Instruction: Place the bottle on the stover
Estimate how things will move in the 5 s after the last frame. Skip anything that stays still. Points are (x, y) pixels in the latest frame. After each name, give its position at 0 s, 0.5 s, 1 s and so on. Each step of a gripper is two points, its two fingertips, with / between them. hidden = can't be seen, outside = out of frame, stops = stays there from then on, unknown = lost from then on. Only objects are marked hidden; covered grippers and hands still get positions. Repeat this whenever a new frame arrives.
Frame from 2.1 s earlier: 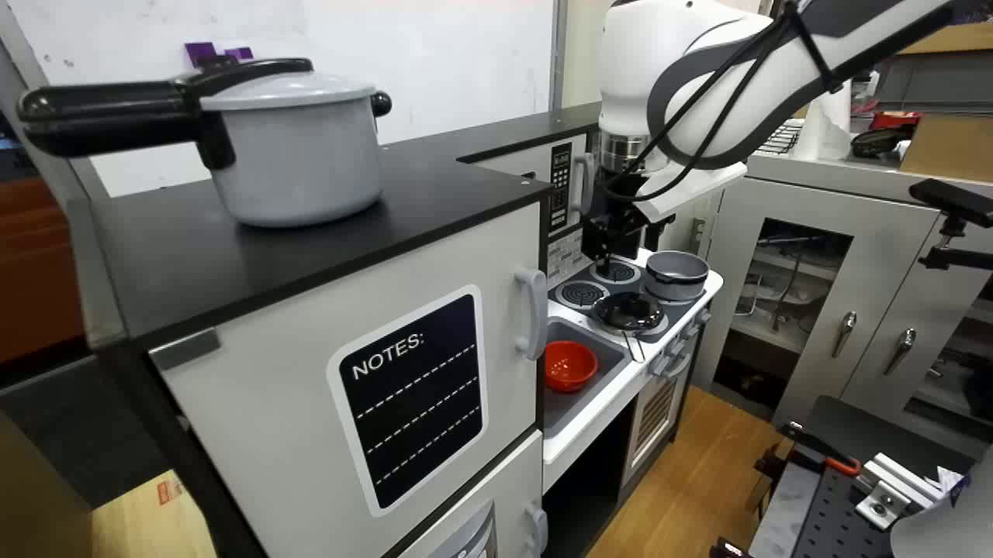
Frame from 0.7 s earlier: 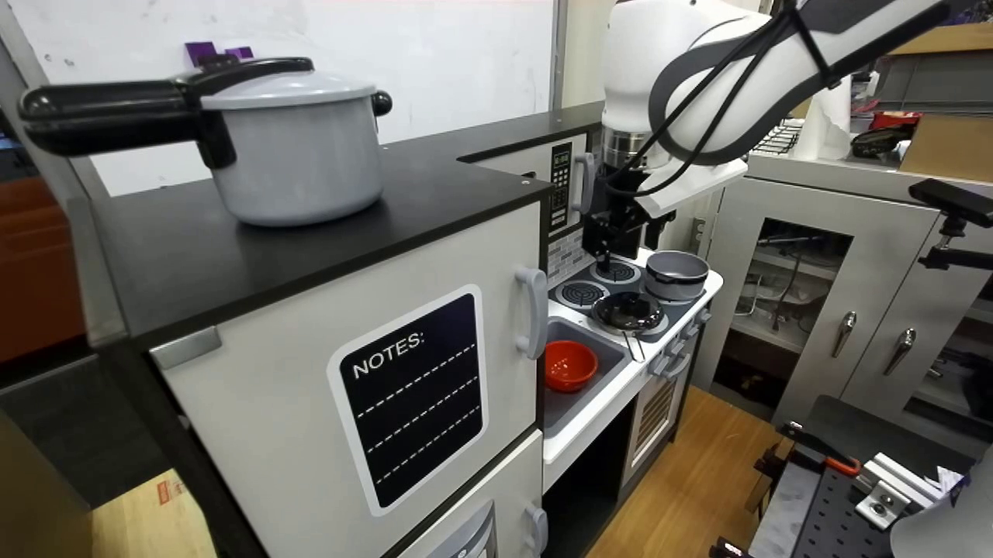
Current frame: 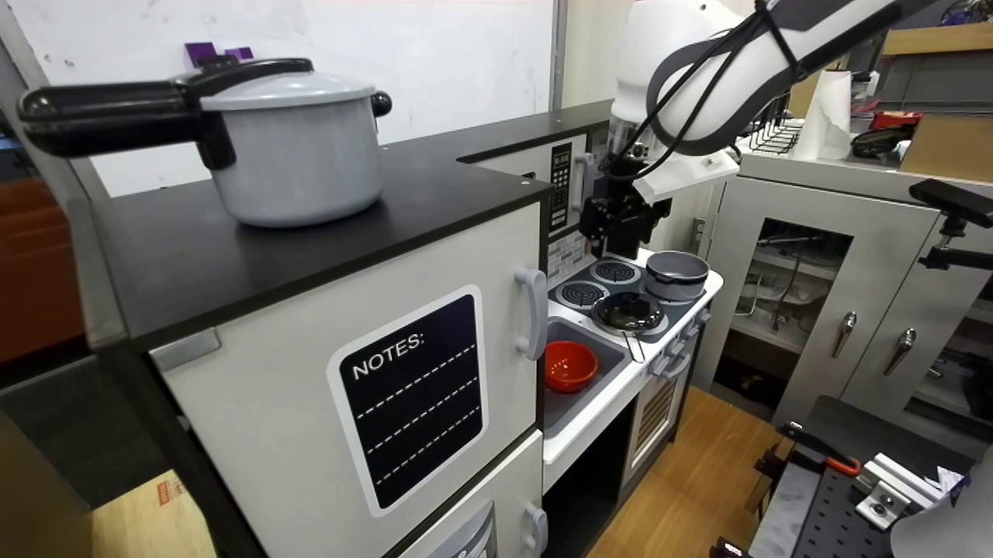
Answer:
gripper: (641, 238)/(599, 253) (640, 238)/(597, 253) (675, 236)/(630, 252) (699, 241)/(650, 250) (701, 224)/(653, 238) (692, 209)/(645, 227) (692, 213)/(645, 231) (682, 193)/(633, 204) (691, 187)/(643, 197) stops

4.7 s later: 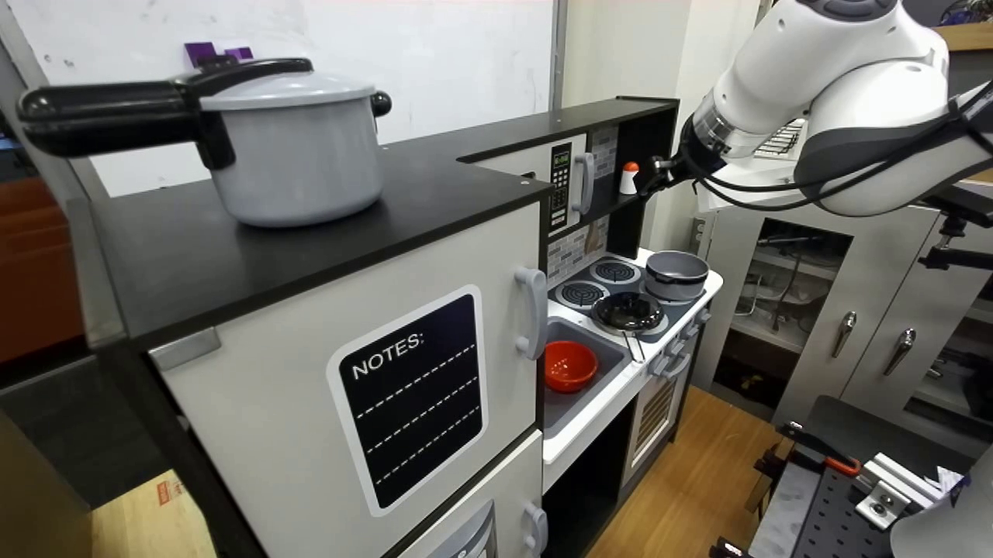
gripper: (692, 187)/(643, 197) (692, 187)/(643, 197) (692, 187)/(643, 197) (692, 187)/(643, 197) (699, 173)/(650, 184) (682, 175)/(635, 187) (673, 171)/(628, 183) (663, 175)/(620, 185) stops

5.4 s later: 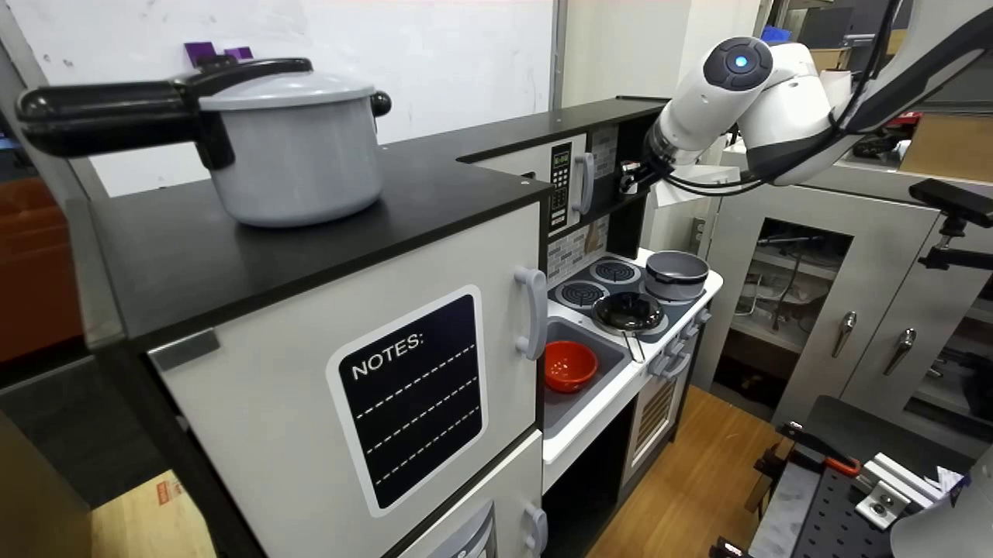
small white bottle with orange cap: (628, 178) (629, 178) (630, 178) (633, 174) (639, 162) (646, 153) (650, 161) (652, 178) (657, 191) (660, 204) (656, 221)
gripper: (654, 180)/(623, 188) (648, 180)/(620, 187) (635, 183)/(620, 187) (635, 183)/(620, 187) (642, 163)/(627, 167) (652, 163)/(636, 168) (654, 160)/(638, 164) (653, 198)/(638, 202) (657, 208)/(642, 212) (666, 211)/(651, 215) (661, 227)/(646, 232)

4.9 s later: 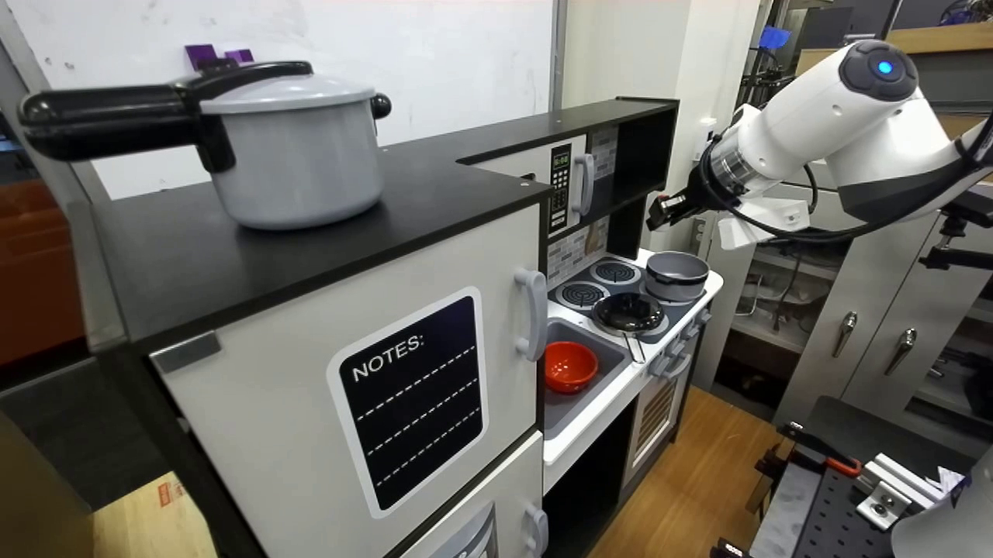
small white bottle with orange cap: (661, 212) (646, 235) (641, 249) (641, 256) (640, 250) (632, 257) (627, 265) (627, 267) (628, 268) stops
gripper: (665, 221)/(650, 225) (652, 244)/(639, 251) (650, 256)/(637, 264) (648, 259)/(637, 268) (650, 252)/(638, 260) (635, 260)/(623, 265) (630, 269)/(618, 273) (637, 262)/(624, 266) (636, 270)/(624, 274) (633, 274)/(621, 278) (631, 278)/(619, 283)

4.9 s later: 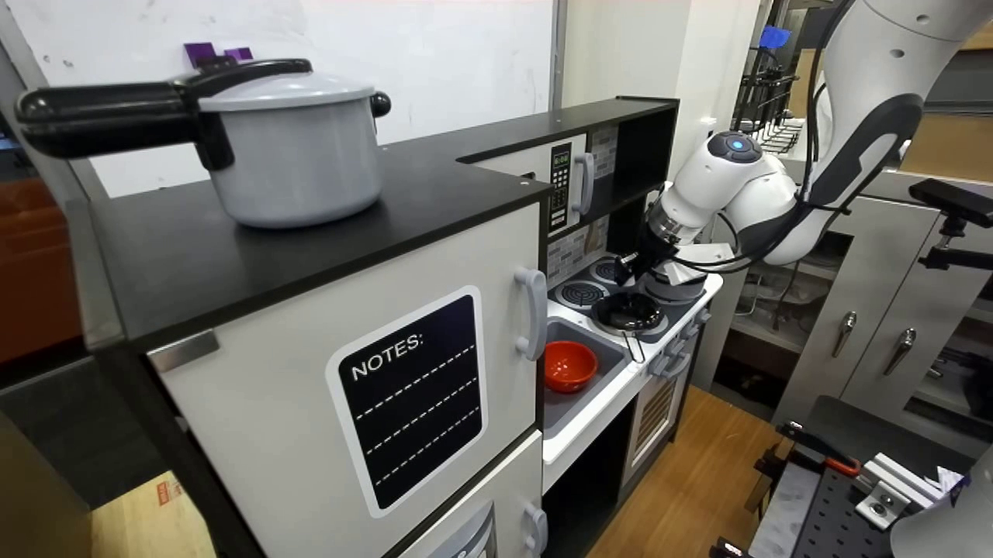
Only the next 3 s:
gripper: (631, 278)/(619, 283) (631, 279)/(619, 284) (633, 283)/(620, 288) (648, 278)/(618, 289) (654, 262)/(622, 274) (659, 230)/(626, 242) (680, 224)/(644, 235)

